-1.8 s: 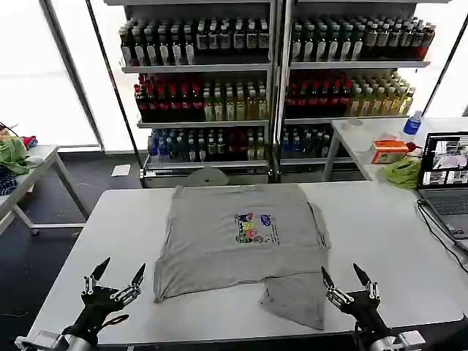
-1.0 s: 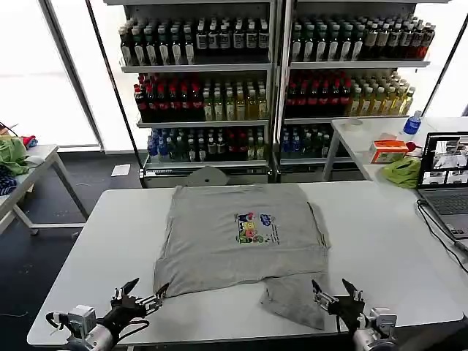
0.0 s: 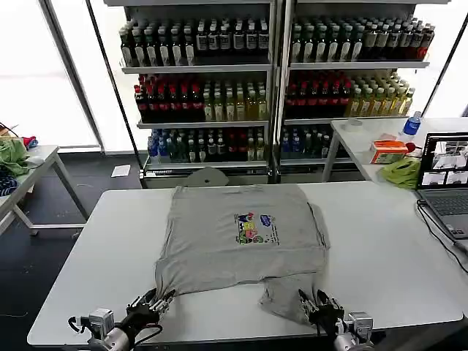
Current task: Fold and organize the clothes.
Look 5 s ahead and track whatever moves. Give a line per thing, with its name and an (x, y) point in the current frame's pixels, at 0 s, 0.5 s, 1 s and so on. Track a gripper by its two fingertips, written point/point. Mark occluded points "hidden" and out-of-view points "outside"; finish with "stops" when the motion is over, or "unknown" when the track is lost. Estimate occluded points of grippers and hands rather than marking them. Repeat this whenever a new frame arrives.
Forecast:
gray printed polo shirt: (245, 244) (245, 244) (244, 246) (244, 256) (243, 251) (243, 245) (241, 235) stops
robot's left gripper: (169, 293)/(169, 293) (170, 293)/(171, 293) (167, 291)/(167, 291) (158, 300)/(158, 300) (155, 294)/(155, 294) (159, 268)/(159, 268) (159, 244)/(159, 244) (153, 235)/(175, 237) (143, 238)/(166, 240) (147, 258)/(171, 261) (152, 260)/(174, 262)
robot's right gripper: (306, 294)/(306, 294) (304, 293)/(304, 293) (305, 294)/(305, 294) (305, 308)/(305, 308) (305, 291)/(305, 291) (302, 259)/(302, 259) (299, 235)/(299, 235) (280, 229)/(302, 228) (286, 229)/(310, 227) (306, 241)/(331, 240) (317, 254)/(317, 254)

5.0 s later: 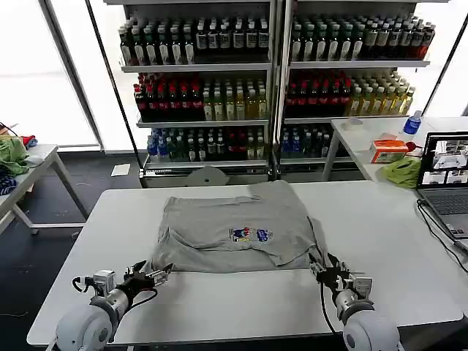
gray printed polo shirt: (239, 232) (239, 232) (240, 233) (241, 241) (243, 258) (243, 269) stops
robot's left gripper: (152, 260)/(174, 262) (162, 260)/(163, 261) (163, 265)/(164, 265) (164, 277)/(164, 278) (158, 295)/(158, 295) (135, 313)/(162, 315) (110, 299)/(139, 301) (122, 254)/(147, 258) (144, 231)/(166, 234) (149, 229)/(169, 231) (161, 232)/(161, 232)
robot's right gripper: (317, 254)/(317, 254) (318, 259)/(318, 259) (316, 259)/(316, 259) (319, 270)/(319, 270) (328, 292)/(328, 292) (318, 297)/(346, 295) (315, 265)/(341, 261) (296, 220)/(317, 217) (281, 206)/(299, 203) (279, 208)/(279, 208) (275, 209)/(275, 209)

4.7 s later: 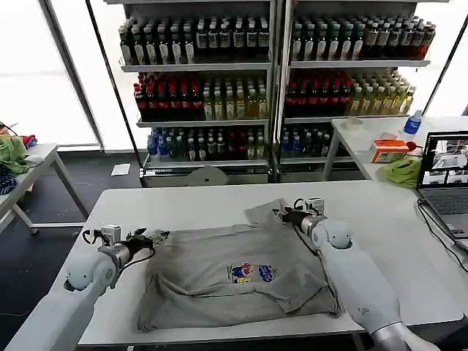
gray printed polo shirt: (242, 272) (242, 272) (242, 272) (242, 271) (242, 273) (242, 282) (244, 288) (245, 291) stops
robot's left gripper: (154, 229)/(168, 230) (162, 234)/(163, 234) (165, 235)/(165, 235) (160, 226)/(160, 226) (156, 229)/(156, 229) (159, 254)/(159, 254) (149, 286)/(173, 292) (124, 275)/(151, 276) (138, 290)/(164, 287) (160, 293)/(165, 293) (168, 293)/(168, 292)
robot's right gripper: (276, 209)/(276, 209) (273, 209)/(273, 209) (274, 207)/(274, 207) (281, 204)/(281, 204) (295, 212)/(295, 212) (314, 240)/(314, 240) (311, 261)/(334, 258) (321, 237)/(347, 231) (331, 234)/(359, 228) (334, 232)/(363, 226) (335, 231)/(363, 226)

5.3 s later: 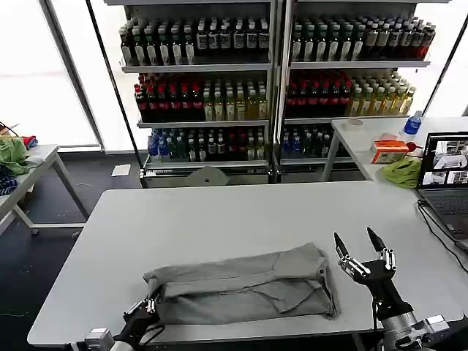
gray printed polo shirt: (244, 288) (166, 283) (140, 276) (163, 280) (174, 282) (176, 282) (176, 282) (176, 282) (177, 282) (176, 282) (148, 279)
robot's left gripper: (161, 286)/(161, 286) (87, 268)/(87, 268) (56, 234)/(56, 234) (140, 243)/(140, 243) (188, 257)/(188, 257) (189, 258)/(213, 263) (168, 241)/(193, 244) (127, 253)/(152, 254) (142, 275)/(147, 274) (153, 276)/(153, 276) (123, 267)/(123, 267)
robot's right gripper: (336, 230)/(364, 225) (334, 227)/(362, 222) (334, 226)/(362, 222) (330, 231)/(358, 227) (326, 236)/(354, 231) (323, 236)/(351, 231) (320, 234)/(347, 230) (319, 235)/(347, 230) (322, 235)/(349, 230) stops

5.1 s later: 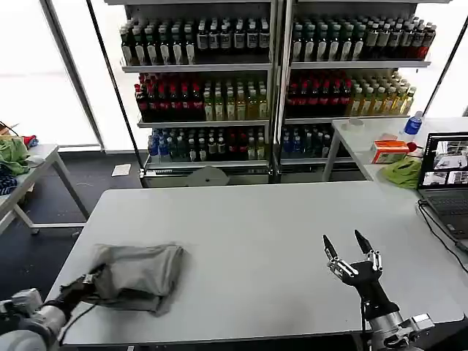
gray printed polo shirt: (135, 277) (80, 255) (110, 249) (152, 253) (194, 257) (219, 260) (219, 258) (214, 259) (235, 257) (258, 254) (268, 252)
robot's left gripper: (107, 264)/(107, 264) (52, 229)/(52, 229) (117, 219)/(117, 219) (215, 233)/(235, 227) (262, 233)/(284, 229) (205, 205)/(226, 201) (160, 208)/(182, 204) (148, 212)/(170, 208) (146, 213)/(167, 209) (143, 214)/(164, 210) (139, 215)/(161, 211)
robot's right gripper: (324, 232)/(351, 228) (327, 229)/(355, 226) (329, 230)/(357, 227) (328, 236)/(355, 234) (307, 245)/(331, 243) (267, 250)/(286, 252) (248, 253)/(248, 253) (247, 247)/(247, 247) (262, 245)/(262, 245) (294, 242)/(294, 242) (300, 232)/(320, 233)

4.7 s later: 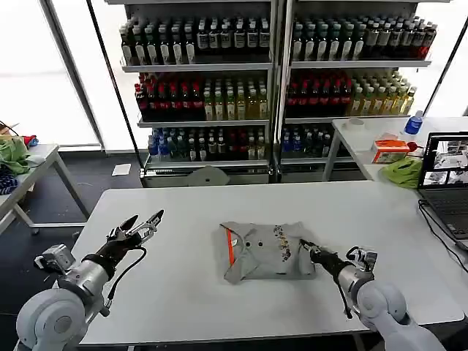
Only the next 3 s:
robot's left gripper: (141, 214)/(163, 210) (137, 214)/(158, 209) (130, 221)/(152, 215) (134, 225)/(156, 219) (138, 226)/(160, 221) (118, 224)/(144, 220) (92, 228)/(125, 230)
robot's right gripper: (291, 238)/(310, 239) (298, 224)/(319, 223) (257, 226)/(279, 219) (251, 244)/(274, 238) (251, 217)/(275, 212) (282, 207)/(308, 201) (311, 229)/(338, 223)

